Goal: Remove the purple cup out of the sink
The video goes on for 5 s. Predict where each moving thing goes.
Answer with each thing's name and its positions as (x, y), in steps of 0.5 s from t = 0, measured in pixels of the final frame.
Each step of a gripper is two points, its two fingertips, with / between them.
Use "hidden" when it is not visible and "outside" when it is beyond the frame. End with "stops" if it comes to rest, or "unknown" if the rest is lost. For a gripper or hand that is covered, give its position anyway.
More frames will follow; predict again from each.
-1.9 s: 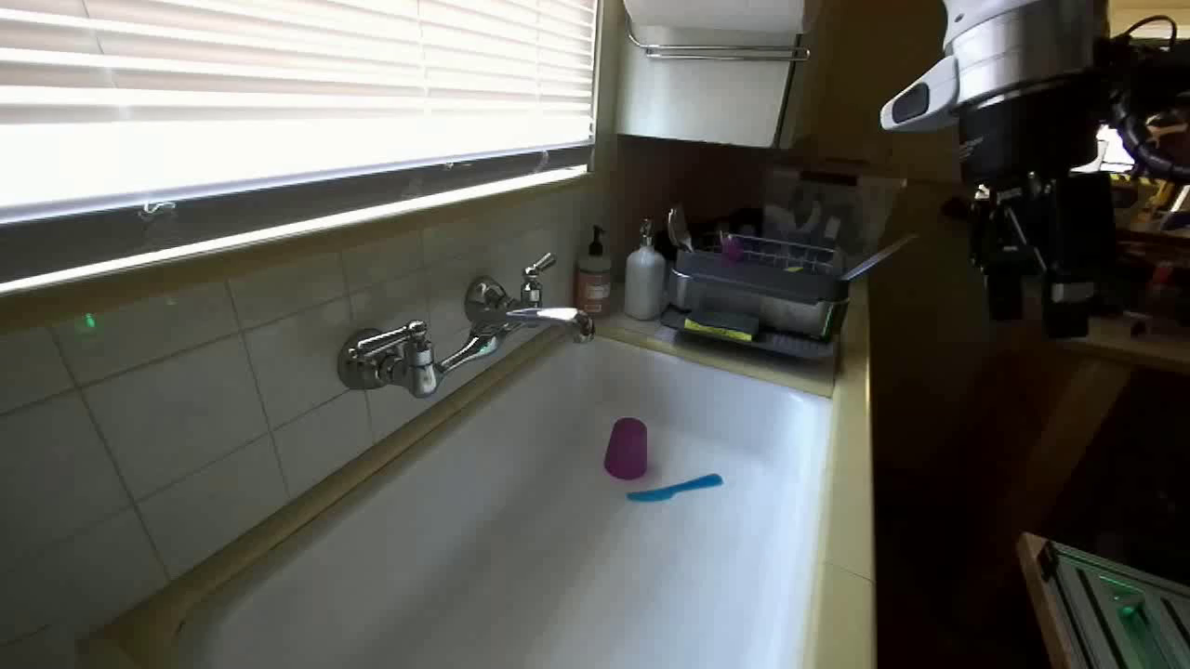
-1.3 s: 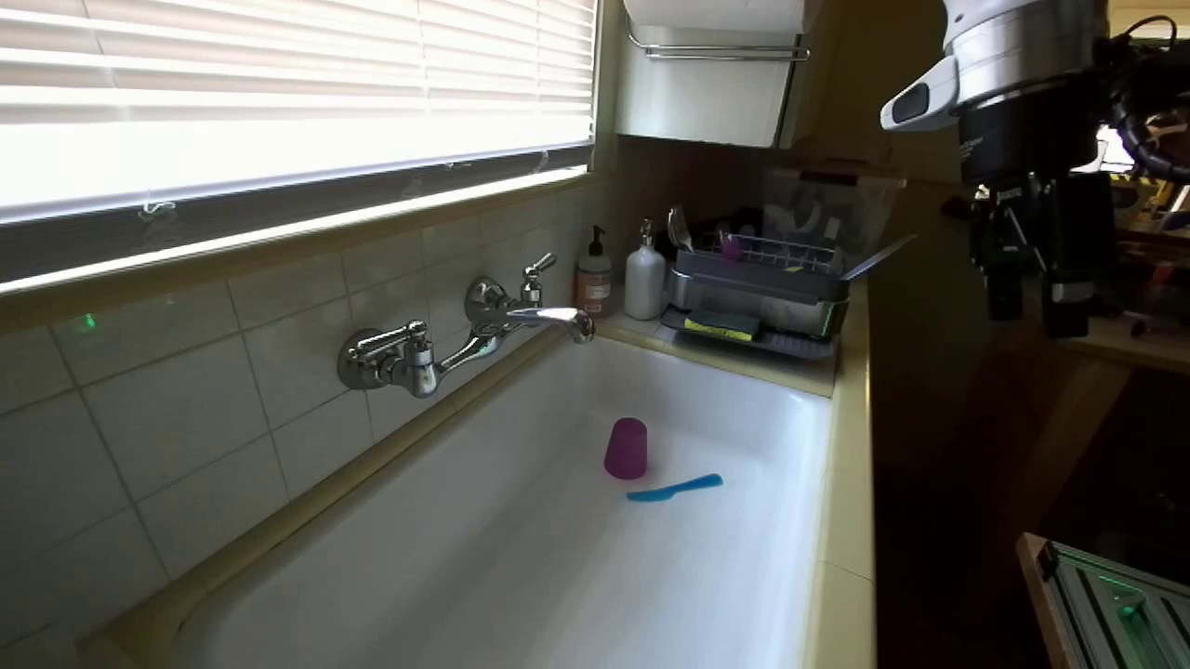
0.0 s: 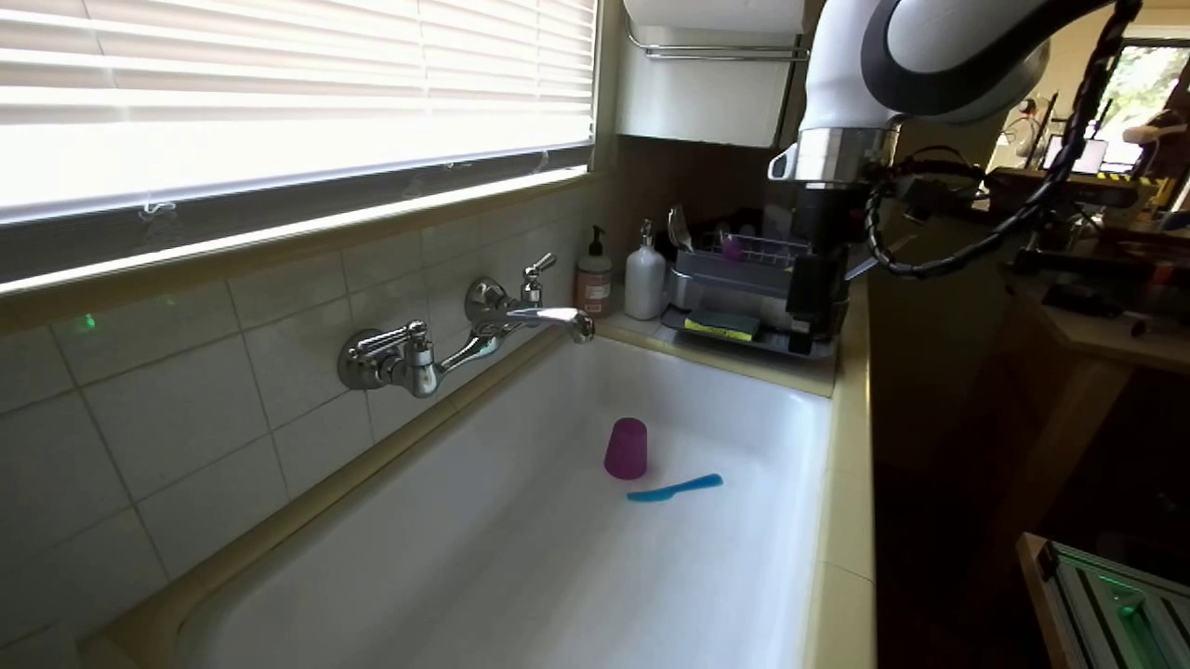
gripper: (818, 334)/(801, 353) (804, 329)/(779, 344) (752, 341)/(713, 352) (714, 369)/(673, 385) (692, 385)/(653, 403) (692, 389)/(653, 408) (681, 409)/(644, 429) (661, 416)/(626, 438) (638, 422)/(605, 445) (627, 429)/(605, 445) (627, 429)/(605, 445)

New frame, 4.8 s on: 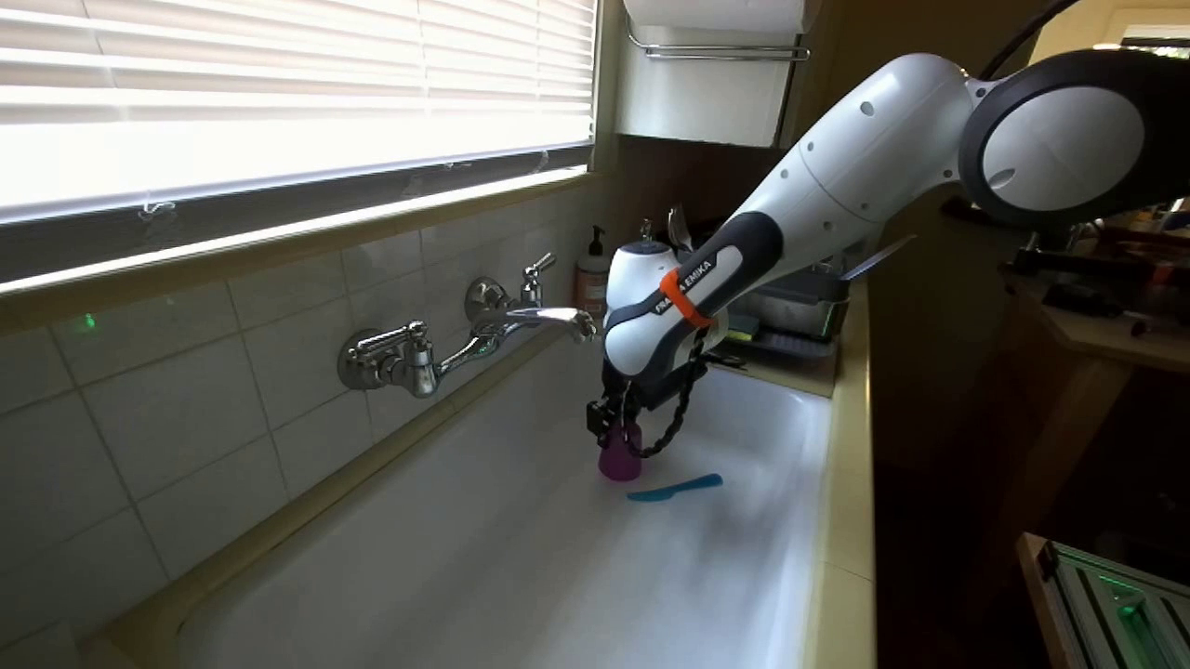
purple cup: (621, 452) (621, 452) (621, 453) (621, 453) (621, 446) (631, 426) (658, 402) (694, 376) (728, 342) (757, 297) (786, 260)
gripper: (627, 429)/(605, 445) (631, 424)/(601, 446) (630, 428)/(602, 449) (629, 433)/(606, 450) (628, 427)/(605, 445) (636, 407)/(613, 423) (661, 381)/(639, 397) (695, 359)/(674, 375) (736, 323)/(714, 340) (769, 275)/(741, 289) (802, 243)/(769, 251)

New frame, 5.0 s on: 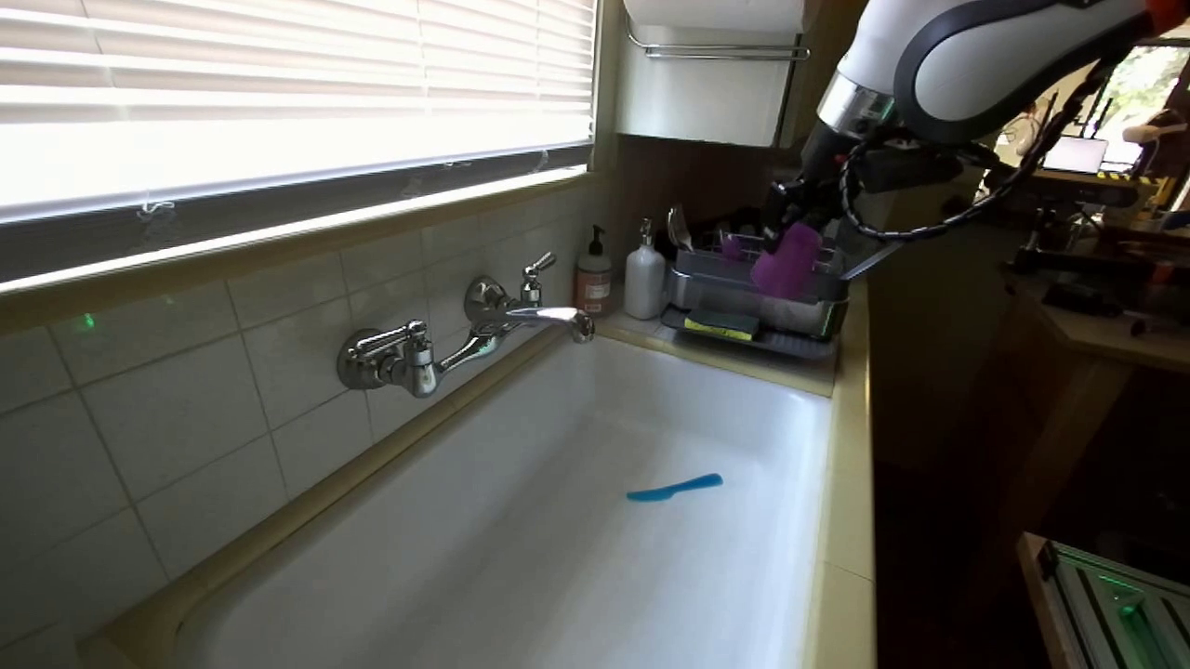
purple cup: (786, 260) (792, 255) (800, 247) (815, 214) (820, 211) (823, 210) (815, 222) (807, 237) (802, 253) (800, 266) hidden
metal knife: (870, 264) (870, 264) (870, 264) (870, 264) (870, 264) (870, 264) (868, 264) (860, 268) (851, 274) stops
gripper: (802, 243)/(769, 251) (815, 233)/(782, 238) (816, 232)/(783, 237) (838, 198)/(803, 199) (840, 188)/(805, 188) (847, 194)/(812, 194) (836, 207)/(802, 206) (827, 223)/(794, 221) (823, 241)/(791, 240) (826, 244)/(784, 245) (825, 236)/(780, 236)

